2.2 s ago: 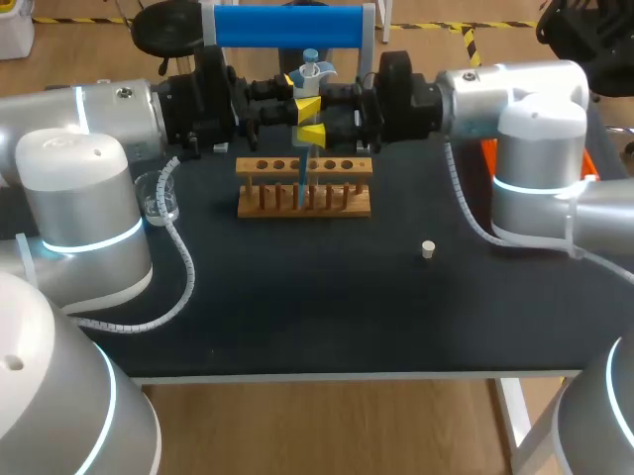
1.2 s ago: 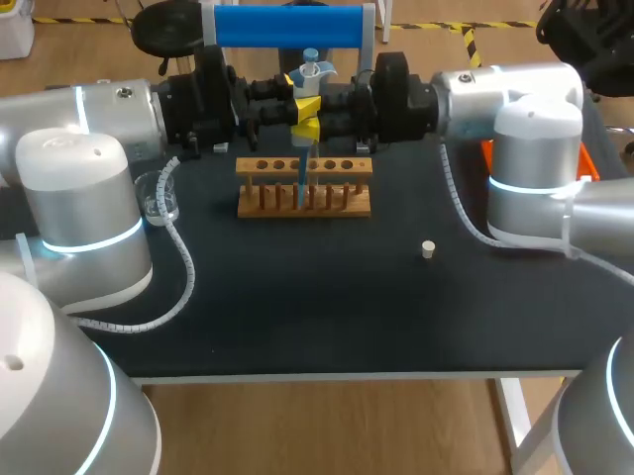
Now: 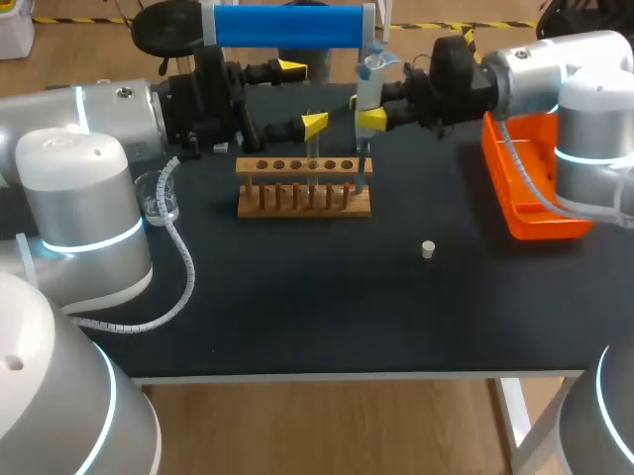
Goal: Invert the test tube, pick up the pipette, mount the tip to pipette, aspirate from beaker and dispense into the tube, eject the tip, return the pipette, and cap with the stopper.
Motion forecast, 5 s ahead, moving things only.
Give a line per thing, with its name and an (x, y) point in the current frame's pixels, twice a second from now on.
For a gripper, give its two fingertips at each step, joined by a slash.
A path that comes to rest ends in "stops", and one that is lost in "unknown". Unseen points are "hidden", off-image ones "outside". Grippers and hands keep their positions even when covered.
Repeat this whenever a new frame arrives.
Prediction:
white and blue pipette: (369, 103) (381, 99) (409, 86) (479, 66) (546, 61) (579, 70) (606, 78) stops
translucent blue pipette tip: (359, 187) (370, 183) (394, 172) (456, 152) (513, 146) (540, 154) (563, 161) (569, 163) stops
robot's right gripper: (351, 118)/(346, 107) (363, 116)/(358, 105) (385, 104)/(381, 93) (460, 78)/(454, 66) (535, 73)/(529, 62) (576, 79)/(569, 69) (593, 88)/(586, 78) stops

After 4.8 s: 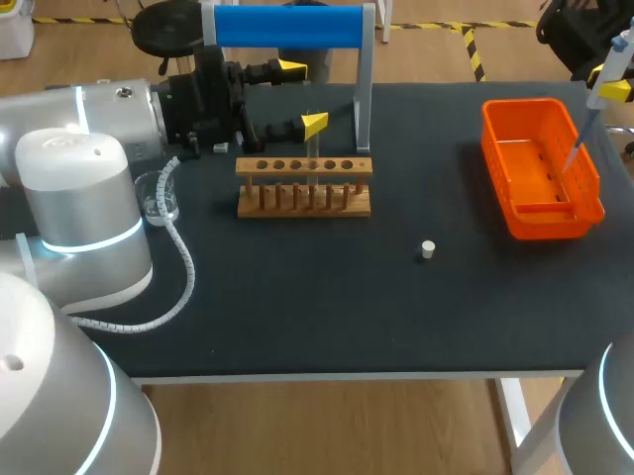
robot's left gripper: (308, 71)/(327, 113) (308, 71)/(327, 113) (340, 54)/(362, 97) (410, 24)/(434, 65) (481, 7)/(498, 36) (502, 18)/(503, 19) (502, 19)/(502, 19) (503, 19)/(503, 19) (528, 18)/(528, 18) (559, 22)/(559, 22) (584, 23)/(584, 23)
robot's right gripper: (596, 88)/(589, 78) (596, 88)/(589, 78) (596, 88)/(589, 78) (596, 88)/(589, 78) (596, 88)/(589, 78) (593, 87)/(586, 77) (586, 84)/(581, 75) stops

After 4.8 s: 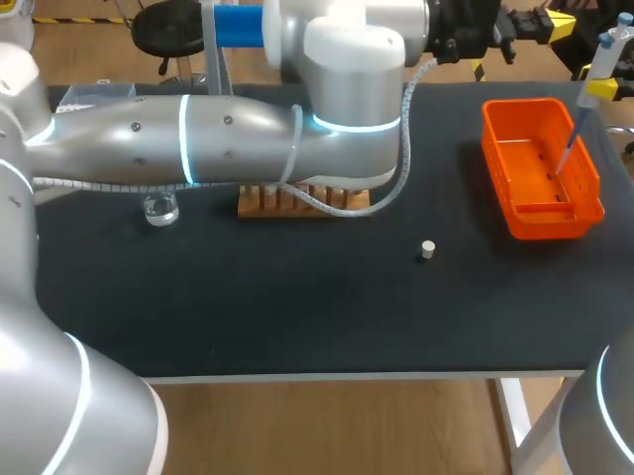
translucent blue pipette tip: (563, 160) (563, 160) (563, 160) (563, 160) (563, 160) (563, 161) (562, 162) (561, 163) (560, 166) (542, 204) (535, 215)
robot's left gripper: (576, 22)/(576, 22) (595, 23)/(595, 23) (611, 22)/(611, 22) (617, 23)/(617, 23) (619, 25)/(619, 25) (617, 26)/(617, 26) (617, 29)/(617, 29) (618, 32)/(618, 32) (616, 35)/(616, 35) stops

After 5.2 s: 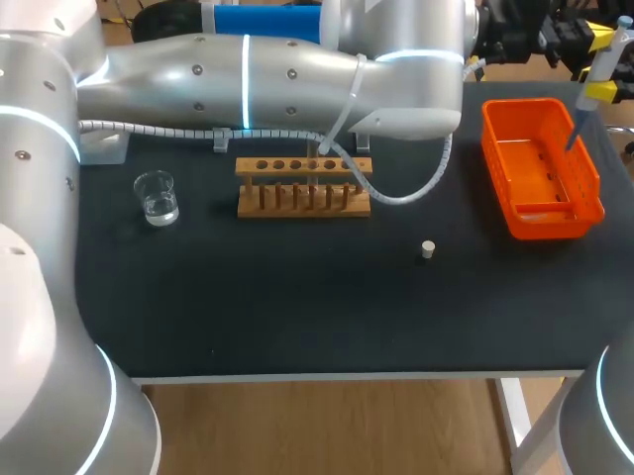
robot's left gripper: (614, 35)/(614, 35) (617, 23)/(617, 23) (604, 9)/(611, 19) outside/(572, 22) outside/(523, 30) (442, 24)/(456, 63) (372, 54)/(385, 92) (332, 74)/(345, 112) (323, 76)/(337, 114) stops

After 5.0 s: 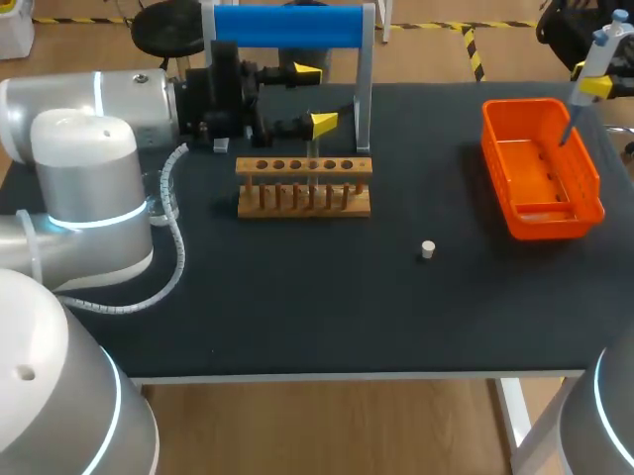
white and blue pipette: (592, 71) (543, 84) (478, 101) (422, 106) (380, 103) (353, 103) (335, 105) (326, 106) stops
robot's left gripper: (323, 76)/(337, 114) (323, 76)/(337, 114) (323, 76)/(337, 114) (323, 76)/(337, 114) (323, 76)/(337, 114) (323, 76)/(337, 114) (323, 76)/(337, 114) (323, 76)/(337, 114) (326, 84)/(334, 106) (327, 88)/(331, 99) (328, 89)/(331, 100)
robot's right gripper: (577, 83)/(571, 73) (528, 95)/(522, 85) (456, 121)/(451, 111) (405, 121)/(400, 111) (361, 115)/(357, 105) (337, 119)/(333, 109) (317, 123)/(313, 112) (309, 124)/(305, 113) (305, 122)/(302, 111) (305, 124)/(302, 113) (310, 133)/(301, 105)

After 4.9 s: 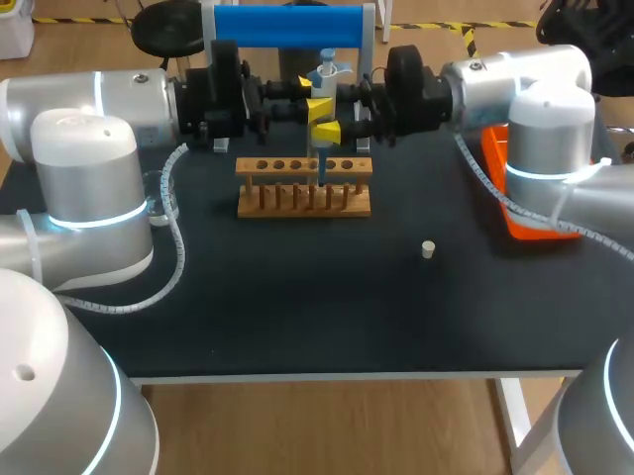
white and blue pipette: (324, 109) (324, 109) (324, 109) (324, 109) (324, 109) (324, 109) (317, 105) (308, 101) (299, 97) (247, 74) (229, 58)
robot's left gripper: (328, 89)/(332, 100) (328, 89)/(331, 100) (328, 89)/(331, 100) (328, 89)/(331, 100) (328, 89)/(331, 100) (328, 89)/(331, 100) (328, 89)/(331, 100) (328, 89)/(331, 100) (303, 76)/(308, 86) (242, 51)/(250, 60) (224, 35)/(235, 41)
robot's right gripper: (307, 130)/(300, 108) (344, 128)/(333, 90) (368, 94)/(367, 60) (343, 71)/(349, 40) (332, 59)/(341, 30) (327, 53)/(338, 24) stops

